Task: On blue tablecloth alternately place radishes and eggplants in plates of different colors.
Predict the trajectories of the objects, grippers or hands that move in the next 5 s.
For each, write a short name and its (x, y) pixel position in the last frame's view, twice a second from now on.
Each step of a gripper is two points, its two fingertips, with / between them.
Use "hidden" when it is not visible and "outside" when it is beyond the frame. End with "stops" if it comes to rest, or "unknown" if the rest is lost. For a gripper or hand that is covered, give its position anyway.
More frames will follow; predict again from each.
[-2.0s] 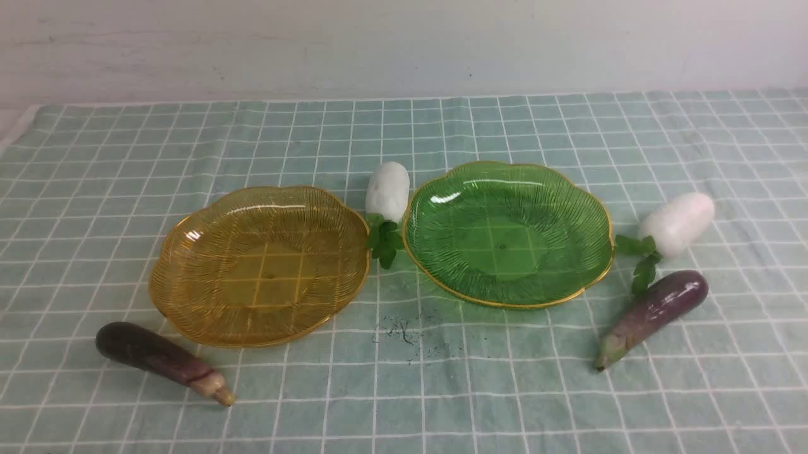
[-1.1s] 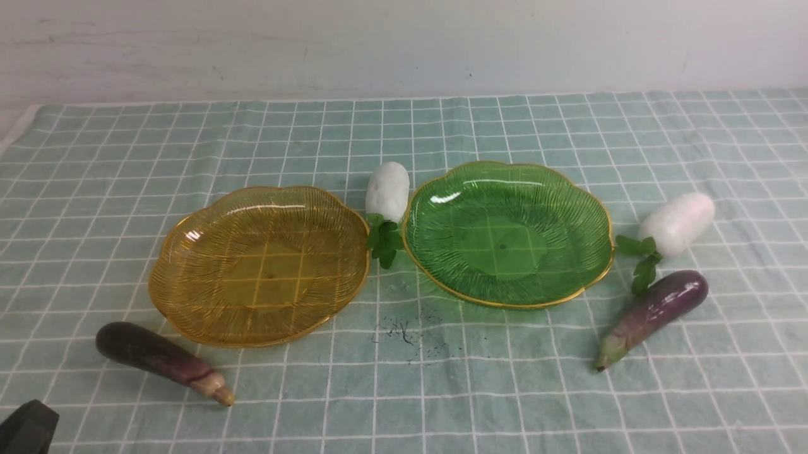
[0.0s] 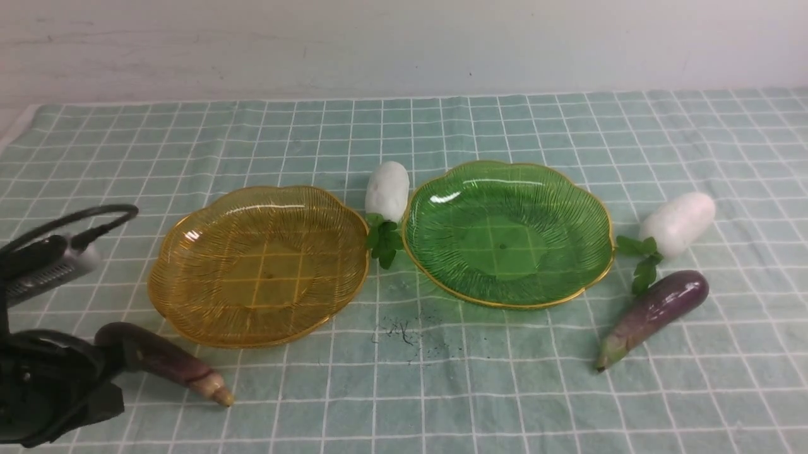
dark purple eggplant with tan stem: (160, 358) (159, 358) (157, 357) (157, 352) (154, 354) (93, 356) (185, 198) (252, 222) (260, 242) (297, 260) (300, 264)
purple eggplant with green stem: (655, 314) (655, 314) (655, 314) (655, 314) (655, 314) (655, 314) (655, 314) (655, 314) (660, 316) (662, 306) (581, 231)
white radish with green leaves: (670, 232) (670, 232) (670, 232) (670, 232) (670, 232) (670, 232) (670, 232) (670, 232) (671, 233) (647, 239) (520, 259)
robot's left gripper: (117, 404)/(119, 403) (97, 337)/(105, 326) (106, 377)/(131, 329) (111, 347)/(135, 300) (129, 357)/(146, 324) (59, 319)/(89, 293) (189, 142)/(223, 143) (247, 182)/(277, 188) (236, 188)/(278, 198) (235, 144)/(247, 145) (107, 153)/(107, 153)
robot's right gripper: outside outside outside outside outside outside outside (699, 280)/(716, 289) (644, 290)/(697, 320) (680, 304)/(713, 319) (570, 201)/(602, 212)

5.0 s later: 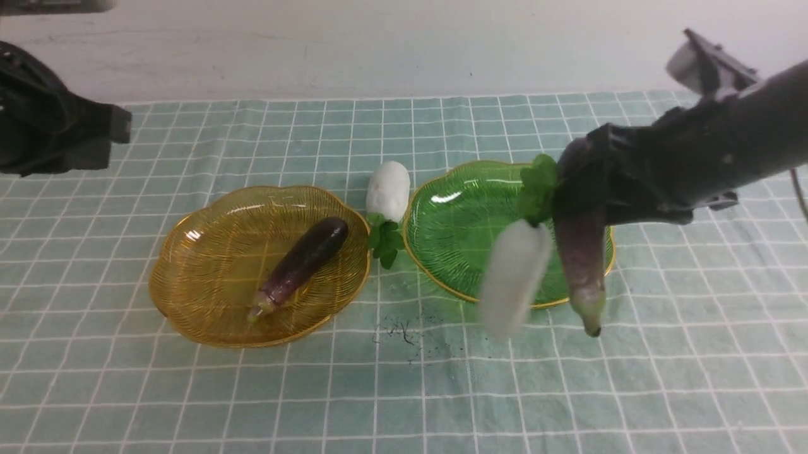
purple eggplant with green stem: (581, 231) (665, 223) (750, 208) (736, 249) (711, 292) (698, 327) (703, 339) (629, 293) (322, 231) (242, 252) (233, 255)
white radish with green leaves: (520, 259) (593, 223) (664, 202) (674, 238) (652, 273) (634, 292) (639, 304) (652, 314) stops
robot's left gripper: (107, 153)/(107, 153) (54, 165)/(54, 165) (53, 165)/(53, 165) (53, 166)/(53, 166) (54, 174)/(54, 174) (54, 175)/(54, 175) (64, 173)/(64, 173) (64, 173)/(64, 173) (61, 184)/(61, 184) (50, 185)/(50, 185) (66, 181)/(66, 181)
robot's right gripper: (570, 201)/(602, 212) (645, 201)/(681, 208) (729, 180)/(770, 186) (751, 198)/(794, 202) (677, 287)/(712, 296) (673, 295)/(708, 303) (679, 325)/(726, 331) (630, 243)/(665, 252) (276, 203)/(310, 207) (208, 213)/(244, 223) (303, 123)/(329, 132)

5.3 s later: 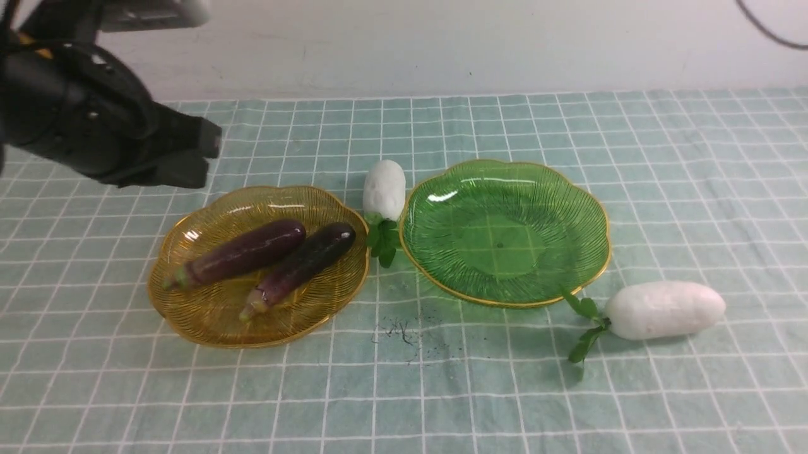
purple eggplant with green stem: (239, 253) (229, 257) (219, 260) stops
white radish with green leaves: (384, 203) (384, 203) (384, 203) (418, 186) (461, 166) (471, 187) (472, 218) (473, 243) stops
white radish with green leaves: (654, 314) (654, 314) (654, 314) (654, 314) (654, 314) (656, 316) (658, 319) (664, 324) (643, 258) (579, 235) (543, 267)
robot's left gripper: (194, 176)/(194, 176) (339, 135)/(342, 135) (360, 166)/(403, 165) (367, 182)/(401, 182) (432, 100)/(472, 102) (469, 211)/(505, 224) (429, 201)/(476, 219) (408, 45)/(408, 45) outside (241, 59)/(241, 59) (8, 148)/(8, 148)
robot's right gripper: outside outside (801, 136)/(801, 136) (790, 134)/(790, 134) (807, 151)/(807, 151) (726, 217)/(782, 236) (658, 259)/(722, 300) (659, 302)/(716, 338) (676, 211)/(727, 228) (547, 217)/(589, 228) (554, 185)/(606, 188)

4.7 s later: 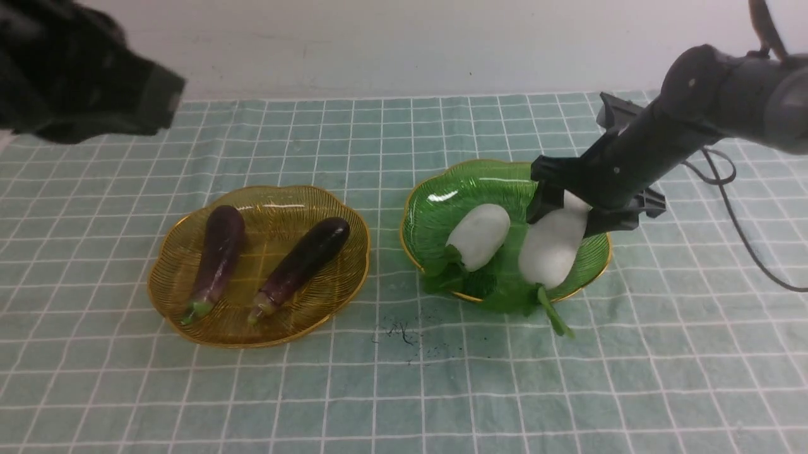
white radish with green leaves: (549, 251) (544, 267) stops
robot's left gripper: (147, 111)/(147, 111) outside (57, 248)/(57, 248) (101, 229)/(101, 229) (102, 234)/(102, 234) (86, 261)/(87, 261) outside outside stops
robot's right gripper: (533, 217)/(577, 230) (614, 113)/(648, 110) outside outside outside outside outside outside outside outside outside

